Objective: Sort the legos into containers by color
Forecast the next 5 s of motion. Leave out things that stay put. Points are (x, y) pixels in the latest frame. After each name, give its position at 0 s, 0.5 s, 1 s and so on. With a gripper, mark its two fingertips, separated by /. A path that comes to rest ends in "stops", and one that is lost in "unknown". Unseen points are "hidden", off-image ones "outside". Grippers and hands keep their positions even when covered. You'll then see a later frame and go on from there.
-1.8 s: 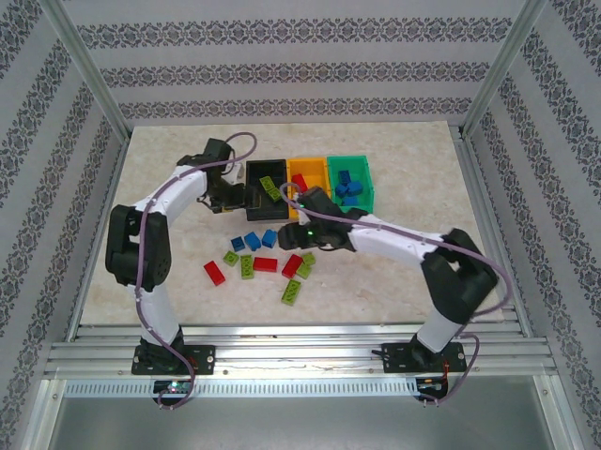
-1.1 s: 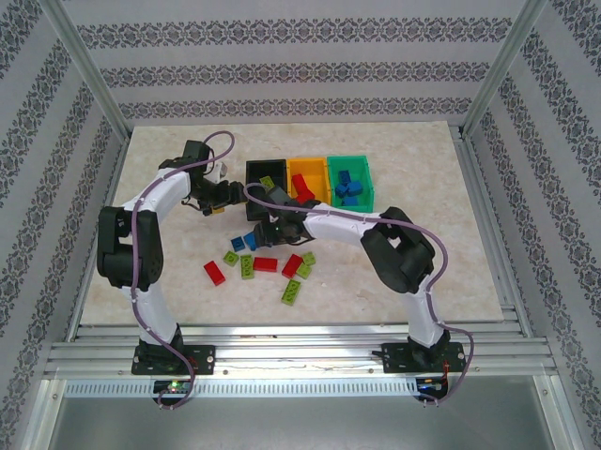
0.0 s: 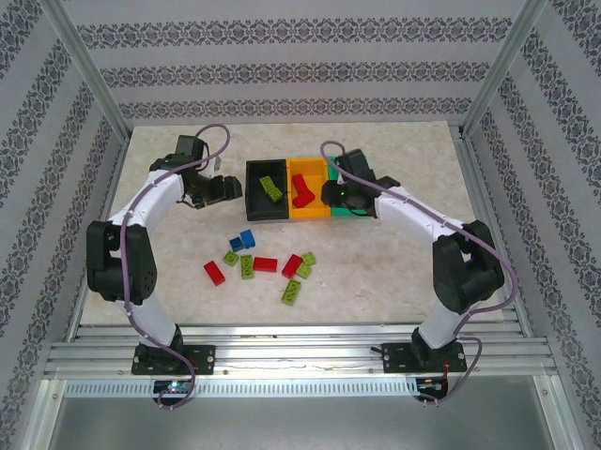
small blue brick: (237, 244) (237, 244) (237, 244) (237, 244) (237, 244) (237, 244) (237, 244) (238, 244) (267, 241) (297, 239) (317, 242)
robot's left gripper: (216, 201)/(238, 195) (215, 202)/(237, 198) (211, 202)/(234, 198) (208, 202)/(232, 198) (201, 202)/(225, 197) (197, 201)/(220, 193) (199, 201)/(221, 193) (200, 201)/(222, 194) (202, 202)/(224, 195) stops
robot's right gripper: (326, 195)/(335, 196) (336, 171)/(351, 173) (299, 207)/(313, 205) (262, 232)/(276, 229) (246, 238)/(260, 234) (236, 236)/(251, 232) (239, 238)/(254, 233) (244, 241)/(255, 237) (257, 243)/(266, 239) (301, 235)/(311, 233) (325, 241)/(339, 239)

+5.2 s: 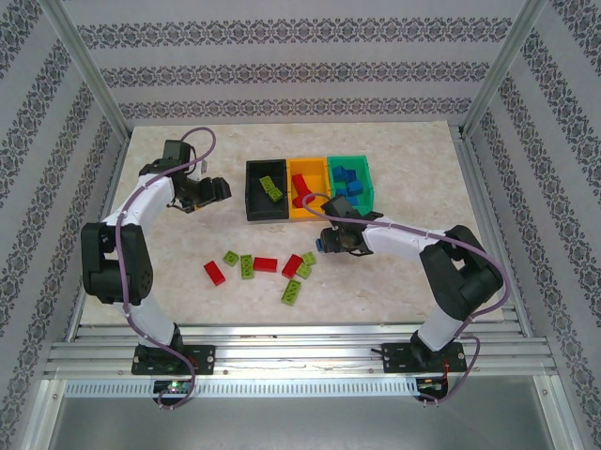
small blue brick: hidden hidden (335, 241) hidden hidden (353, 183) (353, 175) stops
robot's right gripper: (328, 242)/(343, 240) (330, 240)/(345, 239) (331, 236)/(346, 236) (332, 238)/(343, 238) (342, 210)/(352, 211) (350, 170)/(364, 172) (346, 199)/(362, 200) (328, 227)/(344, 226) (320, 240)/(336, 238) (321, 250)/(336, 247) (324, 247)/(332, 246)

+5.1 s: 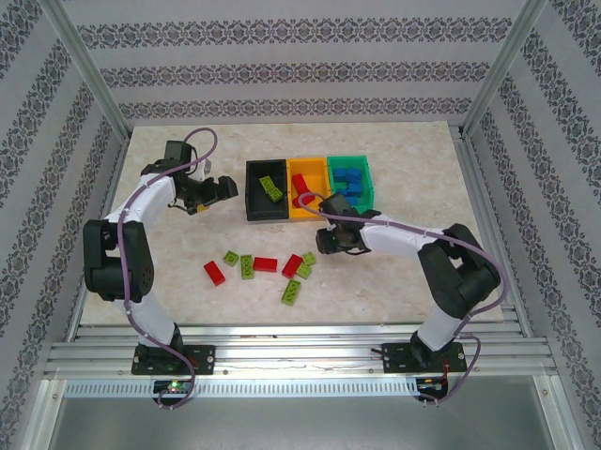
robot's right gripper: (324, 243)/(333, 242) (347, 186)/(357, 187) (341, 175)/(353, 178) (339, 193)/(353, 196) (323, 230)/(337, 230) (297, 257)/(311, 253) (301, 261)/(316, 256) (303, 260)/(319, 255) (320, 254)/(329, 252) (301, 229)/(309, 228) (269, 191)/(278, 190)

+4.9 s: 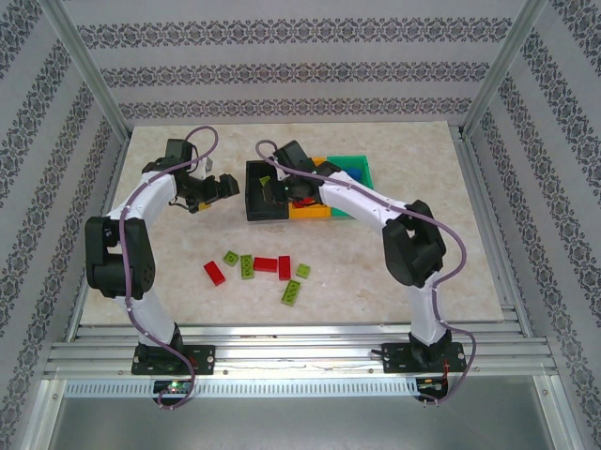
small green brick: (303, 271) (303, 271) (303, 271) (303, 271) hidden hidden hidden hidden hidden hidden (275, 204)
robot's right gripper: (271, 194)/(279, 193) (272, 197)/(285, 195) (283, 226)/(296, 223) (293, 262)/(306, 257) (298, 270)/(312, 263) (298, 273)/(312, 266) (294, 272)/(308, 264) (291, 273)/(305, 266) (292, 268)/(299, 265) (267, 214)/(274, 212) (269, 193)/(282, 191)

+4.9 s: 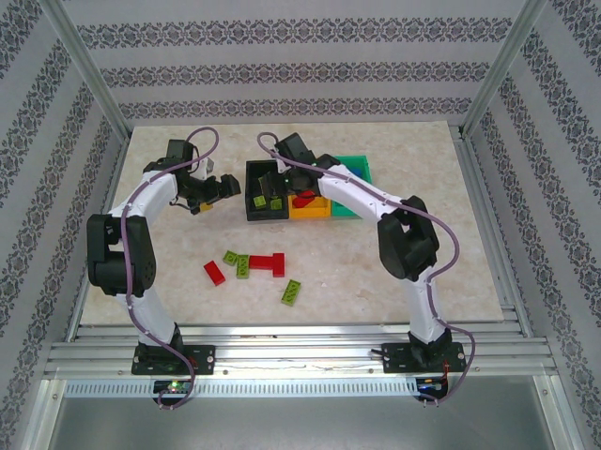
long green brick: (291, 292) (291, 292) (291, 292) (290, 292) (284, 290) (279, 289) (277, 290) (275, 291) (269, 278) hidden (262, 185)
robot's right gripper: (267, 188)/(281, 186) (277, 227)/(291, 223) (288, 274)/(303, 269) (288, 288)/(303, 283) (279, 288)/(295, 283) (269, 284)/(285, 278) (272, 292)/(288, 285) (268, 290)/(282, 284) (263, 280)/(270, 277) (261, 192)/(269, 191) (257, 186)/(272, 184)

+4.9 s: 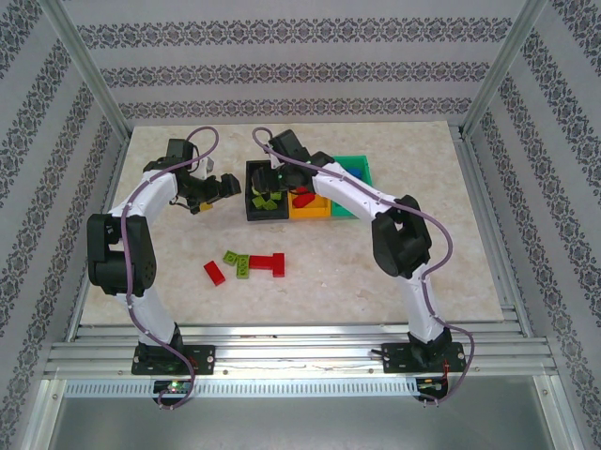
small green brick: (230, 258) (230, 258) (230, 258) (230, 258) hidden hidden hidden hidden (273, 187) stops
robot's left gripper: (212, 205)/(237, 193) (212, 205)/(237, 193) (202, 204)/(226, 190) (197, 205)/(218, 188) (199, 204)/(219, 186) (200, 204)/(220, 186) stops
robot's right gripper: (258, 183)/(272, 182) (255, 232)/(270, 227) (235, 255)/(250, 246) (222, 256)/(236, 246) (229, 266)/(238, 258) (231, 261)/(238, 256) (252, 208)/(261, 204) (260, 200)/(275, 196) (250, 237)/(266, 230) (238, 276)/(253, 266) (249, 297)/(265, 289)

